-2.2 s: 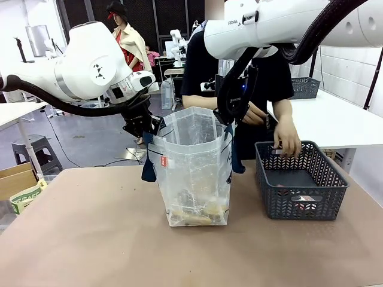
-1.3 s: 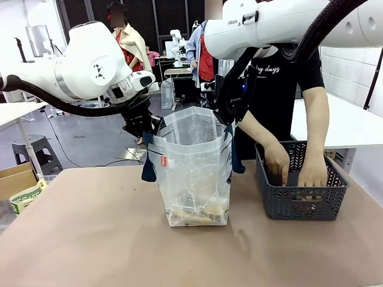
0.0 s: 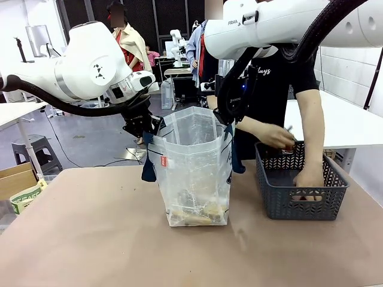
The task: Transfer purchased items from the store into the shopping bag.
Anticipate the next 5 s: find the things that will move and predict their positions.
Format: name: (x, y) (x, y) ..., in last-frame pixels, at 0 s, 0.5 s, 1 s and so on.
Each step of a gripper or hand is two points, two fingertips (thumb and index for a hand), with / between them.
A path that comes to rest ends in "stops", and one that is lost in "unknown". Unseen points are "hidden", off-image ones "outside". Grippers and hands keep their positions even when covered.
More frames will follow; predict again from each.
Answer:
dark gray plastic basket: (300, 181) (300, 181) (300, 181) (300, 181) (300, 181) (300, 181) (300, 181) (300, 181) (300, 180) (302, 171) (309, 132)
yellow tape roll in clear dispenser: (305, 199) (294, 170) hidden (186, 98) (186, 112) (211, 208) stops
thin dark pen: hidden (297, 178) hidden (186, 117) (180, 124) hidden hidden hidden hidden hidden hidden
small red item: (289, 145) hidden (189, 85) hidden hidden hidden hidden hidden hidden hidden hidden
hand on the left: (293, 138)/(293, 145) (231, 99)/(232, 106) (191, 84)/(195, 99) (183, 67)/(183, 91) (186, 77)/(189, 88) (194, 99)/(195, 108) (199, 129)/(195, 138) (200, 132)/(196, 141) (197, 132)/(193, 141) outside outside
hand on the right: (294, 184)/(297, 200) (284, 163)/(294, 175) (209, 95)/(210, 100) (187, 95)/(183, 108) (177, 103)/(164, 106) (197, 84)/(189, 87) (272, 149)/(276, 157) (276, 146)/(278, 155) (282, 133)/(284, 145) (282, 136)/(284, 145) (278, 109)/(274, 121)

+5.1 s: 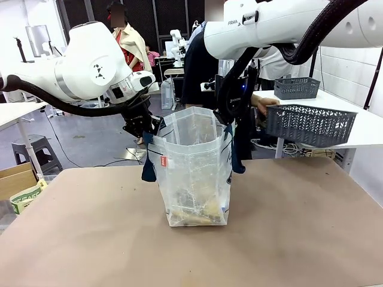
translucent shopping bag with navy handles: (191, 170) (190, 169) (178, 168) (176, 169) (174, 169) (174, 169) (176, 171) (178, 172) (179, 173) (181, 175) (181, 176)
dark gray plastic basket: (310, 124) (324, 111) (337, 114) (339, 114) stops
yellow tape roll in clear dispenser: (211, 208) (209, 208) (199, 207) (197, 207) (194, 207) (194, 208) (194, 209) (194, 210) (193, 211) (187, 213) (187, 213)
hand on the left: outside (245, 164)/(242, 171) (252, 158)/(248, 168) (251, 158)/(248, 168) (251, 158)/(247, 167) (248, 159)/(244, 168) (254, 158)/(251, 167) (262, 157)/(259, 167) (259, 158)/(256, 168) (257, 158)/(254, 167) (262, 157)/(259, 167)
hand on the right: (278, 103)/(272, 116) (292, 98)/(292, 106) (309, 103)/(310, 112) (296, 105)/(294, 114) (283, 107)/(279, 116) outside outside outside (284, 83)/(286, 90) (285, 83)/(287, 89) (286, 87)/(285, 93)
robot's left gripper: (155, 146)/(155, 146) (154, 145)/(154, 145) (141, 145)/(141, 145) (130, 147)/(130, 147) (131, 147)/(131, 147) (132, 147)/(131, 147) (147, 147)/(146, 147) (156, 148)/(156, 148) (157, 146)/(157, 146) (167, 142)/(167, 142) (169, 144)/(169, 144)
robot's right gripper: (230, 136)/(230, 137) (223, 136)/(223, 137) (208, 135)/(208, 136) (204, 136)/(203, 136) (204, 136)/(203, 136) (204, 136)/(203, 136) (201, 139)/(201, 139) (193, 142)/(192, 142) stops

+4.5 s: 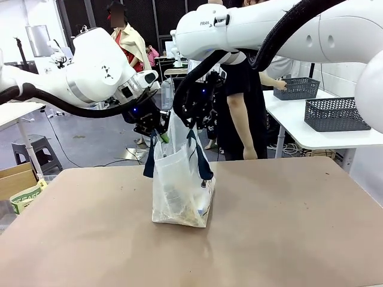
translucent shopping bag with navy handles: (181, 175) (181, 176) (183, 180) (183, 181) (183, 181) (183, 180) (183, 180) (183, 180) (183, 181) stops
dark gray plastic basket: (297, 88) (294, 93) (309, 100) (316, 100) stops
hand on the left: (257, 158)/(254, 167) (262, 157)/(259, 167) (259, 157)/(256, 167) (257, 157)/(254, 167) (256, 157)/(253, 167) (251, 158)/(248, 168) (249, 158)/(245, 169) (253, 160)/(250, 169) (258, 162)/(254, 171) (239, 159)/(239, 166) (224, 154)/(226, 161)
hand on the right: (285, 83)/(287, 89) (286, 87)/(285, 93) (296, 94)/(296, 101) (303, 95)/(303, 102) (287, 88)/(284, 94) outside outside outside outside outside outside
robot's left gripper: (167, 142)/(167, 142) (169, 144)/(169, 144) (173, 144)/(172, 144) (177, 146)/(176, 146) (180, 147)/(180, 147) (180, 144)/(179, 144) (189, 138)/(177, 143) (187, 133)/(166, 143) (192, 143)/(170, 151) (193, 151)/(172, 154) (190, 153)/(179, 154)
robot's right gripper: (194, 140)/(193, 140) (194, 141)/(194, 141) (192, 145)/(191, 145) (189, 144)/(188, 144) stops

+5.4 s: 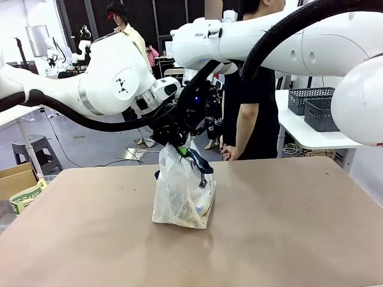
translucent shopping bag with navy handles: (184, 183) (184, 183) (184, 182) (184, 180) (184, 179) (184, 179) (184, 179) (184, 178) (184, 177) (173, 161) (144, 141)
robot's left gripper: (185, 154)/(183, 154) (184, 154)/(184, 154) (184, 154)/(184, 154) (184, 154)/(184, 154) (184, 154)/(184, 154) (184, 154)/(184, 154) (184, 154)/(184, 154) (184, 154)/(184, 154) (184, 151)/(184, 151) (174, 133)/(174, 133) (145, 110)/(144, 110)
robot's right gripper: (187, 146)/(187, 146) (186, 146)/(186, 146) (191, 145)/(180, 144) (205, 137)/(182, 132) (218, 122)/(196, 110) (235, 111)/(219, 104) (233, 110)/(225, 107) (237, 113)/(230, 113) stops

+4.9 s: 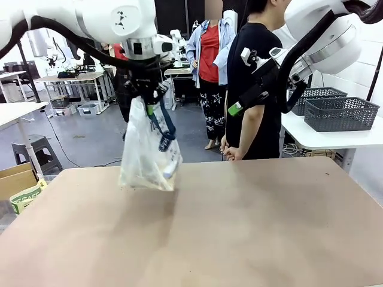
translucent shopping bag with navy handles: (151, 145) (119, 126) (81, 123) (65, 126) (65, 133) (56, 140) (49, 149) (48, 166) (46, 174) stops
robot's left gripper: (151, 114)/(151, 114) (117, 97)/(116, 97) (76, 91)/(76, 91) (54, 97)/(53, 97) (56, 101)/(55, 101) (52, 114)/(51, 114) (43, 124)/(42, 124) (41, 143)/(40, 143) (39, 152)/(38, 152) (40, 151)/(38, 151) (51, 146)/(37, 144)

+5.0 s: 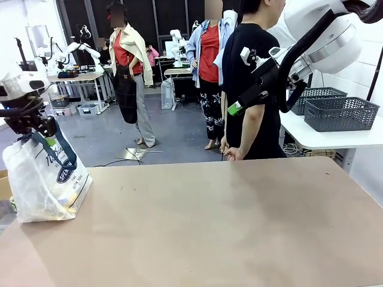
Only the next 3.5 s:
robot's left gripper: (51, 146)/(37, 144) (62, 133)/(37, 130) (66, 130)/(42, 127) (93, 131)/(80, 128) (118, 120)/(112, 116) (122, 112)/(118, 107) stops

